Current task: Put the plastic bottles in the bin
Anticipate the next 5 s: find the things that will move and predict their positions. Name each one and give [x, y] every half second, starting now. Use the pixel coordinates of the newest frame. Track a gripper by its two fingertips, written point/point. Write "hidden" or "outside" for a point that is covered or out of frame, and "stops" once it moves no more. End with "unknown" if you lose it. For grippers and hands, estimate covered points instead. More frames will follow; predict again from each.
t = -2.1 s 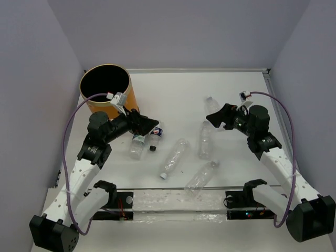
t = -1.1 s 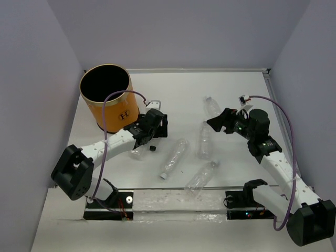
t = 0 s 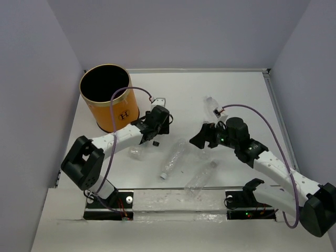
small bottle with black cap: [158, 131] [146, 93] [107, 72] hidden [116, 97] hidden hidden hidden hidden hidden hidden
clear plastic bottle: [174, 159] [175, 159] [174, 159] [174, 158] [175, 151] [164, 110] [137, 51] [119, 76] [107, 93] [104, 99] [104, 98]
robot's left gripper: [156, 127]/[166, 127] [138, 88]/[150, 85] [99, 75]/[110, 68] [86, 73]/[97, 65] [90, 76]/[106, 66] [109, 109]/[124, 105] [108, 124]/[122, 119] [114, 131]/[127, 126] [127, 135]/[141, 131] [133, 138]/[149, 136] [135, 135]/[150, 134]
robot's right gripper: [190, 140]/[201, 138] [180, 148]/[193, 148] [175, 148]/[190, 149] [172, 146]/[186, 148] [175, 136]/[185, 138] [166, 98]/[177, 97] [137, 40]/[150, 38] [114, 67]/[126, 61] [124, 76]/[139, 68] [160, 111]/[174, 103] [173, 126]/[186, 118]

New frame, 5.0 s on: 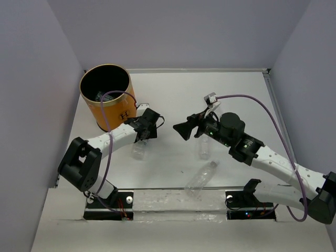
bottle with blue-green label: [141, 141] [143, 143] [143, 118] [117, 64] [111, 82] [118, 95] [117, 97] [117, 98] [117, 98] [117, 98] hidden
clear plastic bottle: [215, 113] [215, 113] [215, 113] [215, 113] [215, 113] [215, 113] [216, 112] [219, 108] [179, 68] [122, 60] [110, 80]
robot's left gripper: [135, 135]/[150, 134] [138, 137]/[149, 136] [145, 119]/[156, 117] [95, 58]/[107, 51] [90, 81]/[103, 73] [89, 85]/[107, 77] [134, 121]/[148, 122] [139, 124]/[152, 127] [145, 138]/[156, 139] [148, 151]/[158, 148] [150, 153]/[160, 150]
robot's right gripper: [173, 126]/[186, 118] [180, 130]/[194, 124] [190, 127]/[206, 123] [191, 130]/[206, 126] [189, 129]/[205, 125] [202, 98]/[219, 98] [207, 108]/[222, 105] [214, 105]/[223, 103] [163, 52]/[175, 47] [107, 57]/[117, 51] [95, 68]/[110, 58]

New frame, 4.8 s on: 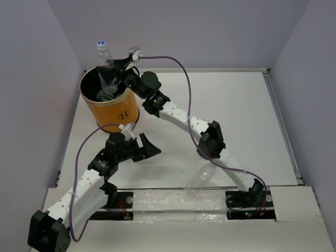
clear plastic bottle: [106, 69] [113, 91] stops
clear plastic bottle: hidden [205, 140] [205, 140] [205, 140] [199, 137] [187, 111] [150, 88] [116, 75] [111, 82] [115, 85] [114, 88]
clear plastic bottle: [202, 177] [202, 177] [202, 177] [202, 177] [202, 177] [200, 178] [202, 177] [200, 171] [193, 156] [169, 114] [128, 70]
robot's left gripper: [150, 153]/[160, 150] [154, 150]/[166, 147] [186, 139]/[200, 140] [199, 132]/[215, 135] [195, 130]/[207, 133] [182, 104]/[195, 105] [138, 82]/[151, 78] [89, 64]/[102, 55] [83, 70]/[101, 60] [88, 88]/[107, 80] [91, 112]/[110, 106]
robot's right gripper: [98, 65]/[108, 59] [104, 74]/[119, 63] [205, 109]/[221, 112] [219, 146]/[235, 153] [207, 161]/[223, 166] [199, 168]/[215, 174] [198, 165]/[208, 169] [196, 157]/[205, 160] [189, 145]/[200, 146] [164, 99]/[175, 98] [121, 51]/[133, 47]

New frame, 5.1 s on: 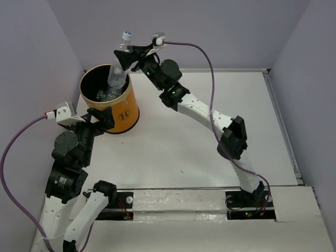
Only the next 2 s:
clear plastic bottle: [120, 62] [105, 80] [100, 93] [99, 96] [99, 96]
robot's left gripper: [91, 112]/[110, 106] [85, 112]/[105, 105] [74, 106]/[95, 98] [81, 100]/[102, 94] [104, 101]/[123, 101]
robot's right gripper: [116, 49]/[128, 45] [98, 74]/[109, 66] [96, 85]/[110, 73] [138, 72]/[142, 69] [223, 104]/[238, 101]

